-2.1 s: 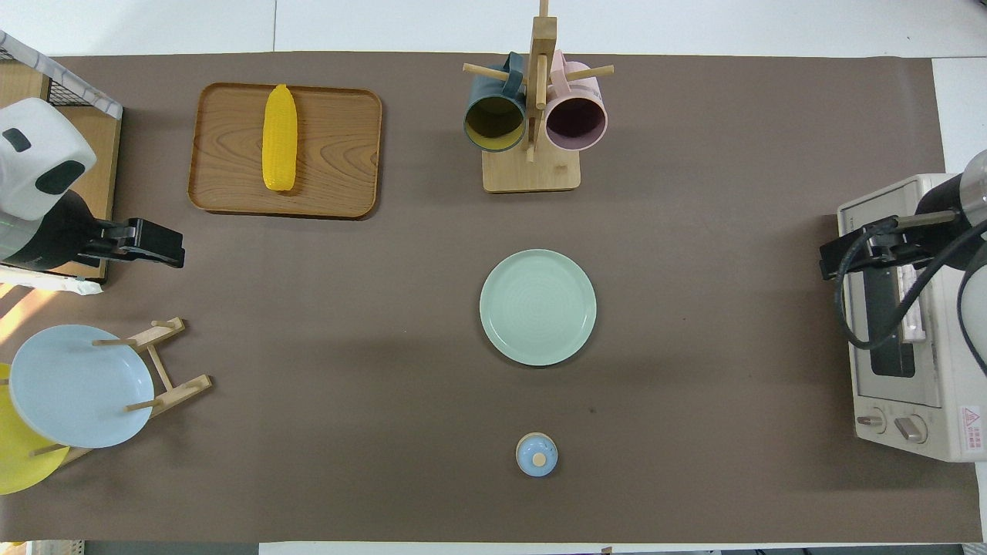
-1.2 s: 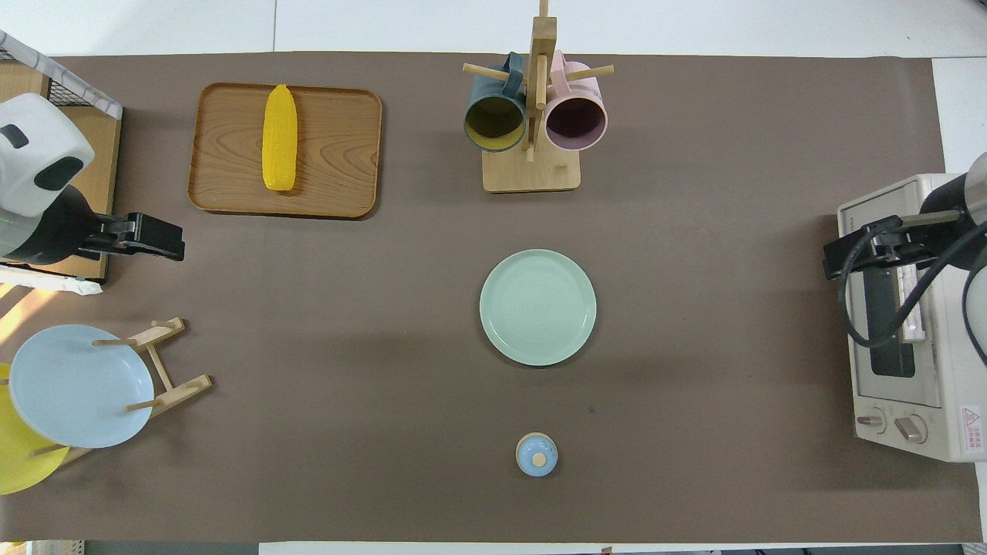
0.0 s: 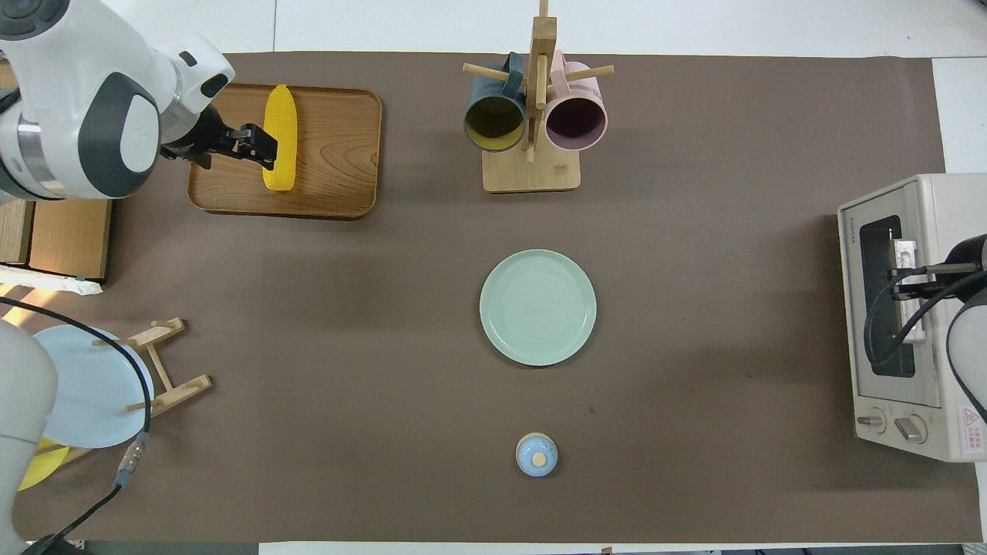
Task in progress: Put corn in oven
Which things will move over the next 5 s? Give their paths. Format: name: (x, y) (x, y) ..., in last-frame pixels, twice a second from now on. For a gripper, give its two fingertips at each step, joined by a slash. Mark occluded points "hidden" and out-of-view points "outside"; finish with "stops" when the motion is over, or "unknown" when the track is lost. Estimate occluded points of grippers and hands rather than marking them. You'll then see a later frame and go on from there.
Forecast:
yellow corn cob: (279, 139) (279, 139) (279, 139) (281, 139) (281, 132) (307, 144) (405, 226) (481, 283) (518, 300) (534, 307) (534, 307)
toaster oven door with glass window: (890, 294) (890, 294) (890, 294) (882, 294) (862, 295) (833, 298) (811, 300) (803, 301) (800, 302) (800, 302) hidden
robot's left gripper: (267, 160)/(209, 159) (291, 144)/(237, 144) (305, 151)/(254, 150) (298, 148)/(267, 147) (300, 144)/(271, 145) (320, 144)/(284, 152) (431, 233)/(395, 240) (508, 293)/(474, 296) (544, 308)/(511, 308) (548, 312)/(516, 311) (511, 284)/(454, 284)
robot's right gripper: (900, 291)/(900, 291) (917, 289)/(916, 289) (915, 295)/(914, 295) (905, 295)/(904, 295) (852, 297)/(852, 297) (802, 299)/(801, 299) (758, 302)/(757, 302) (748, 303)/(748, 303) (744, 310)/(743, 310) (721, 305)/(721, 305) (727, 297)/(696, 293)

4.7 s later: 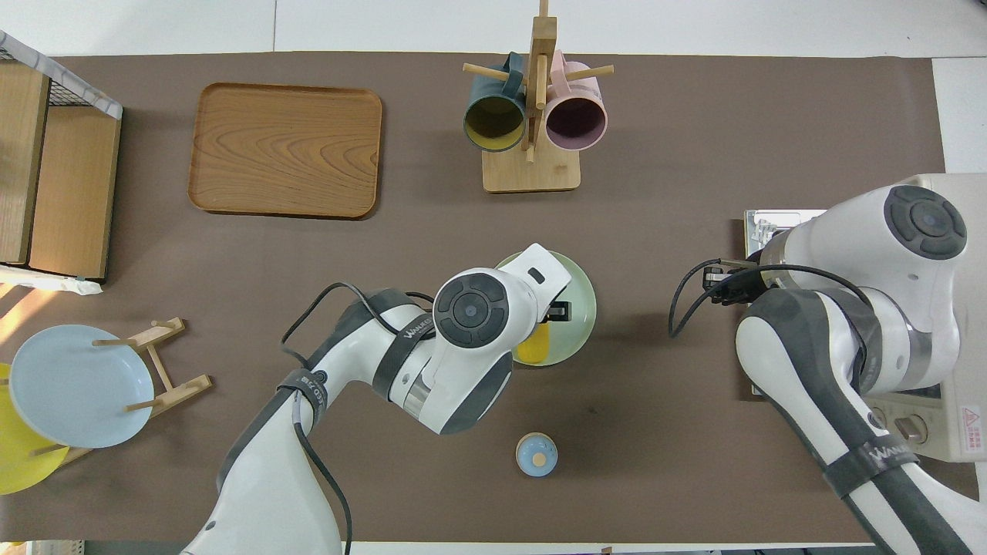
yellow corn cob: (534, 307) (534, 307) (534, 307) (534, 307) (534, 307) (534, 307) (570, 295) (668, 274) hidden hidden hidden
light green plate: (538, 307) (538, 307) (538, 307) (538, 307) (538, 307) (538, 307) (571, 296) (664, 276) hidden hidden hidden
robot's left gripper: (549, 307)/(501, 307) (433, 247)/(371, 251) (290, 199)/(225, 208) (210, 219)/(142, 225) (193, 261)/(122, 267) (177, 268)/(103, 270) (154, 256)/(74, 255) stops
robot's right gripper: (723, 299)/(717, 298) (687, 296)/(654, 293) (552, 316)/(523, 313) (493, 319)/(468, 319) (491, 315)/(469, 316) (491, 319)/(476, 320) (513, 308)/(511, 308) (595, 278)/(593, 278) (743, 290)/(741, 290) (826, 294)/(824, 294) (829, 301)/(825, 301)

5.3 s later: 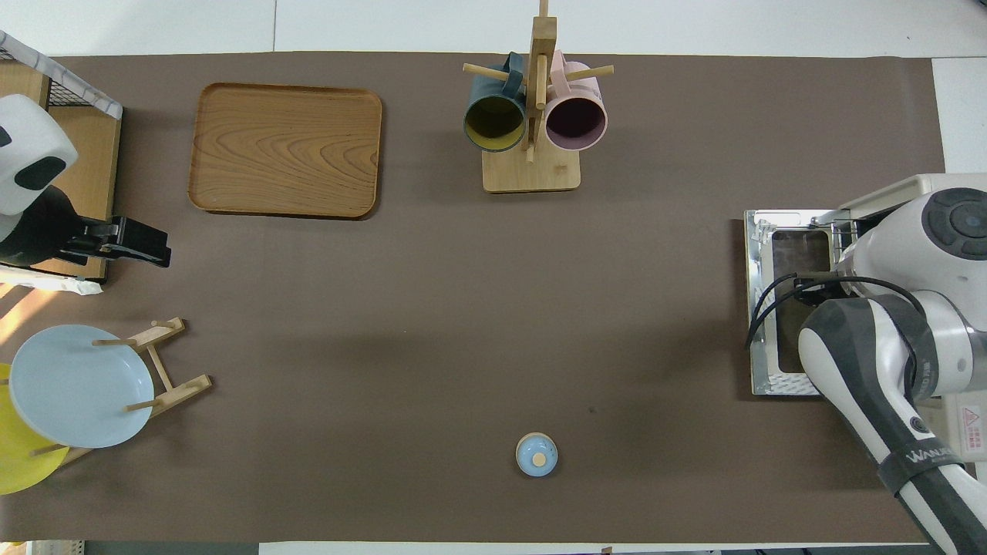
toaster oven door with glass window: (800, 302) (800, 302) (800, 302) (800, 302) (800, 302) (800, 302) (800, 302) (800, 302) (805, 301) (834, 297) (871, 295)
robot's right gripper: (831, 304)/(822, 303) (834, 304)/(821, 304) (832, 291)/(809, 291) (765, 282)/(764, 282) (734, 292)/(734, 292) (729, 296)/(728, 296) (736, 295)/(736, 295) (741, 299)/(740, 299) (757, 294)/(756, 295) (808, 285)/(808, 285) (873, 281)/(872, 281)

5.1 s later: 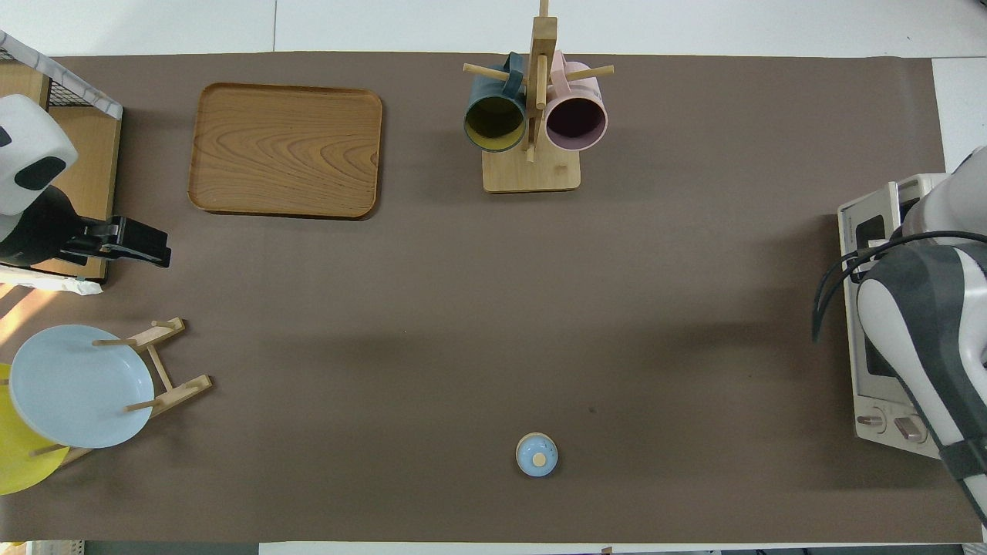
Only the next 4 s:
robot's right gripper: (881, 281)/(880, 281) (903, 281)/(899, 282) (921, 285)/(910, 287) (888, 262)/(846, 269) (904, 241)/(823, 254) (892, 234)/(810, 245) (896, 233)/(814, 244) (914, 234)/(829, 243) (917, 242)/(832, 250)

